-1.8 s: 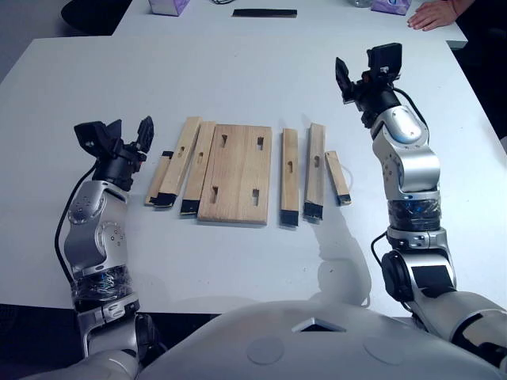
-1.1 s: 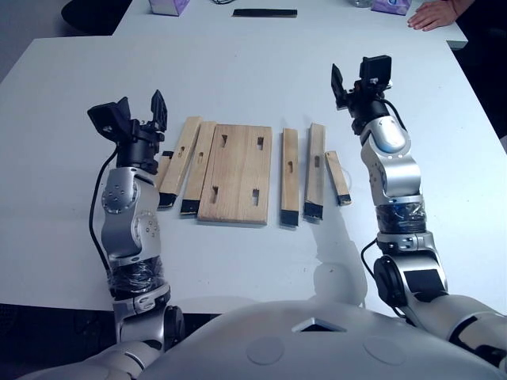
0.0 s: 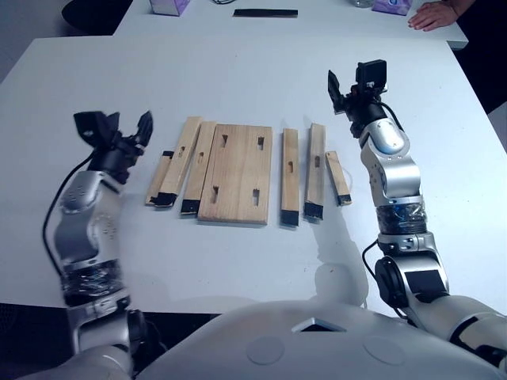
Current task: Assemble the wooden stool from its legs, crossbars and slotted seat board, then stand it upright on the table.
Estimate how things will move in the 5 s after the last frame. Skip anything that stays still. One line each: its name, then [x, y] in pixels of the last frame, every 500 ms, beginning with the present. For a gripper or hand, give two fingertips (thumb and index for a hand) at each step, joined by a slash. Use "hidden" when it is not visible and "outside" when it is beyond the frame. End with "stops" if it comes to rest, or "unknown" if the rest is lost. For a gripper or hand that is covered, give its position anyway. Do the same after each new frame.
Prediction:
short wooden crossbar: [159, 178] [160, 178] [160, 178] [160, 178] [160, 178] [160, 179] [183, 153] [220, 110] [258, 66] [276, 66] [280, 84]
left gripper: [118, 112]/[150, 111] [128, 136]/[157, 136] [139, 159]/[164, 161] [146, 179]/[169, 182] [143, 187]/[166, 188] [146, 191]/[163, 193] [168, 171]/[181, 176] [201, 137]/[213, 144] [235, 102]/[245, 113] [255, 105]/[264, 118] [254, 116]/[262, 129]
right gripper: [330, 70]/[360, 65] [334, 75]/[365, 70] [339, 80]/[369, 76] [343, 86]/[373, 82] [345, 92]/[374, 90] [345, 96]/[375, 93] [335, 78]/[359, 75] [317, 46]/[333, 44] [299, 14]/[307, 13] [284, 10]/[293, 2] [293, 37]/[305, 25]
human hand: [417, 10]/[409, 22] outside outside outside outside outside outside outside outside outside [461, 24]/[458, 15]

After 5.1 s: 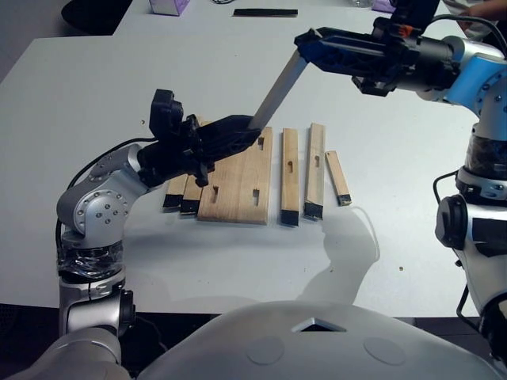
short wooden crossbar: [281, 87] [305, 80] [315, 114] [325, 147] [324, 144] [327, 142] [330, 142] stops
left gripper: [253, 117]/[261, 131] [230, 113]/[243, 123] [205, 105]/[220, 110] [181, 97]/[197, 96] [180, 104]/[196, 102] [179, 103]/[196, 101] [179, 103]/[196, 101] [177, 103]/[194, 101] [176, 101]/[192, 98] [150, 112]/[165, 105] [157, 101]/[173, 96]
right gripper: [296, 44]/[309, 31] [311, 60]/[314, 44] [317, 101]/[319, 86] [323, 142]/[324, 127] [321, 138]/[322, 124] [327, 139]/[330, 120] [311, 82]/[319, 59] [301, 74]/[313, 57] [303, 61]/[317, 47] [310, 188]/[318, 169] [314, 181]/[336, 173]

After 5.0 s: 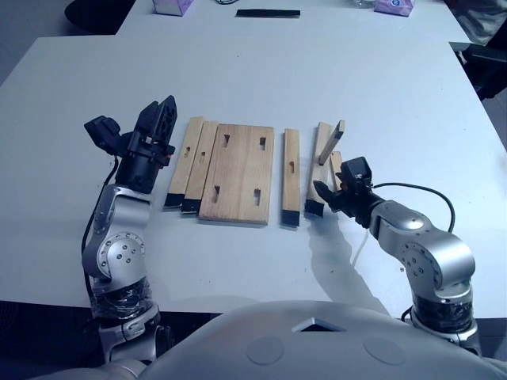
short wooden crossbar: [332, 142] [332, 142] [317, 149] [293, 160] [279, 165] [283, 123] [311, 25] hidden hidden hidden [436, 28]
long slotted wooden leg: [319, 169] [319, 169] [317, 169] [314, 168] [311, 165] [312, 128] [315, 54] [328, 33] [345, 26] [361, 20] [308, 60]
left gripper: [157, 101]/[173, 96] [166, 100]/[182, 95] [171, 101]/[187, 96] [174, 102]/[189, 97] [175, 106]/[190, 101] [161, 109]/[177, 103] [170, 81]/[186, 76] [177, 53]/[198, 49] [182, 26]/[210, 25] [186, 0]/[222, 0] [183, 0]/[215, 0]
right gripper: [314, 181]/[336, 173] [306, 187]/[329, 179] [305, 191]/[327, 184] [308, 195]/[328, 188] [313, 194]/[329, 188] [318, 154]/[331, 151] [323, 94]/[331, 100] [344, 83]/[341, 91] [370, 86]/[353, 93] [395, 89]/[365, 94] [403, 144]/[384, 142]

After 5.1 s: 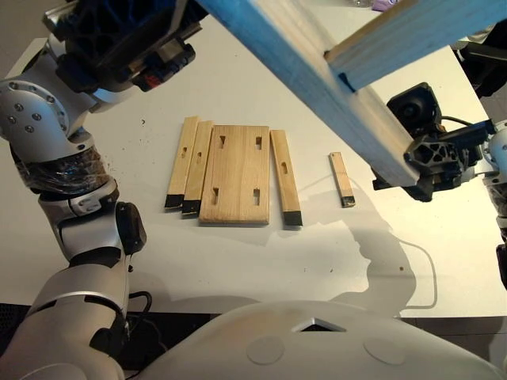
short wooden crossbar: [436, 28] [404, 13] hidden hidden hidden hidden hidden [267, 9] [244, 125] [247, 212] [271, 261]
long slotted wooden leg: [298, 68] [264, 61] [214, 36] [228, 24] [243, 12] [257, 0] [244, 0] [227, 33] [229, 101] [255, 168] [293, 229]
left gripper: [182, 0]/[214, 0] [162, 0]/[194, 0] [103, 0]/[135, 0] [120, 0]/[151, 0] [137, 0]/[166, 0] [154, 0]/[182, 0] [148, 0]/[175, 0] [176, 1]/[195, 0] [199, 2]/[215, 2] [192, 26]/[205, 26] [167, 66]/[174, 64]
right gripper: [405, 154]/[388, 151] [338, 150]/[332, 158] [273, 94]/[276, 113] [285, 76]/[303, 75] [298, 58]/[331, 38] [311, 40]/[358, 0] [318, 105]/[339, 82] [322, 110]/[332, 65] [306, 122]/[311, 77] [316, 157]/[315, 117] [345, 204]/[337, 168]

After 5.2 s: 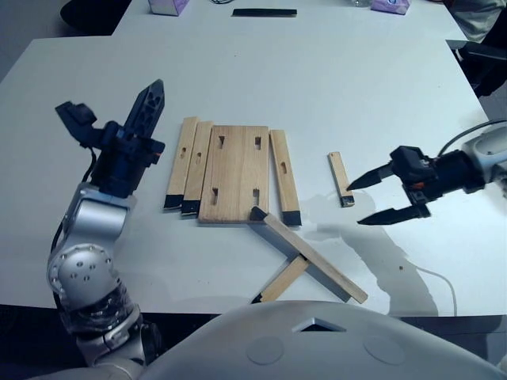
short wooden crossbar: [280, 281] [280, 281] [286, 278] [299, 272] [319, 238] [338, 204] [343, 194] [341, 198] [341, 198] [371, 173] [377, 172]
long slotted wooden leg: [309, 254] [309, 254] [309, 249] [311, 235] [321, 203] [332, 172] [332, 163] [327, 166] [327, 166] [342, 167] [344, 168]
short wooden crossbar: [342, 180] [342, 180] [342, 180] [342, 180] [342, 180] [342, 180] [344, 179] [345, 177] [345, 177] [354, 165] [356, 161]
left gripper: [157, 82]/[162, 79] [142, 106]/[147, 102] [134, 116]/[139, 113] [138, 108]/[143, 104] [148, 107]/[152, 103] [158, 106]/[162, 102] [170, 108]/[175, 104] [177, 107]/[182, 104] stops
right gripper: [357, 222]/[346, 189] [347, 264]/[345, 231] [340, 279]/[343, 251] [337, 255]/[342, 238] [349, 215]/[351, 199] [361, 176]/[360, 160] [357, 161]/[355, 146] [335, 180]/[337, 164] [303, 224]/[313, 205] [342, 197]/[359, 181] [343, 188]/[361, 178]

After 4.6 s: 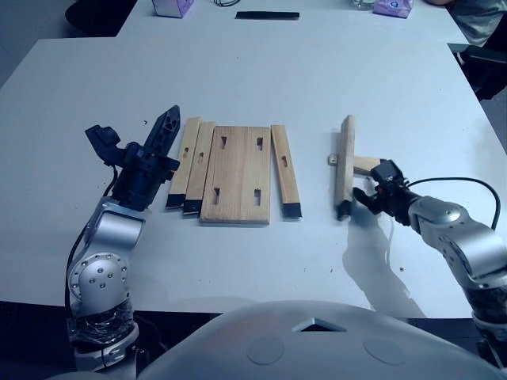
short wooden crossbar: [379, 167] [376, 173] [372, 167] [364, 167] [363, 119] [359, 72] [345, 47] [331, 23] [323, 17] [318, 25] [314, 27]
long slotted wooden leg: [345, 167] [343, 168] [335, 174] [336, 180] [334, 136] [327, 93] [314, 71] [300, 49] [288, 46] [278, 56] [274, 59]
left gripper: [173, 108]/[177, 104] [175, 105]/[180, 102] [179, 101]/[184, 97] [179, 99]/[183, 95] [177, 87]/[185, 82] [187, 68]/[198, 62] [216, 44]/[227, 36] [245, 19]/[256, 10] [260, 19]/[271, 4] [265, 36]/[278, 9] [265, 44]/[275, 24]
right gripper: [353, 188]/[372, 173] [340, 188]/[359, 179] [322, 194]/[339, 189] [332, 201]/[348, 195] [341, 160]/[356, 151] [341, 121]/[356, 109] [331, 101]/[346, 88] [320, 82]/[336, 67] [313, 82]/[328, 66] [307, 93]/[321, 78] [304, 97]/[318, 80]

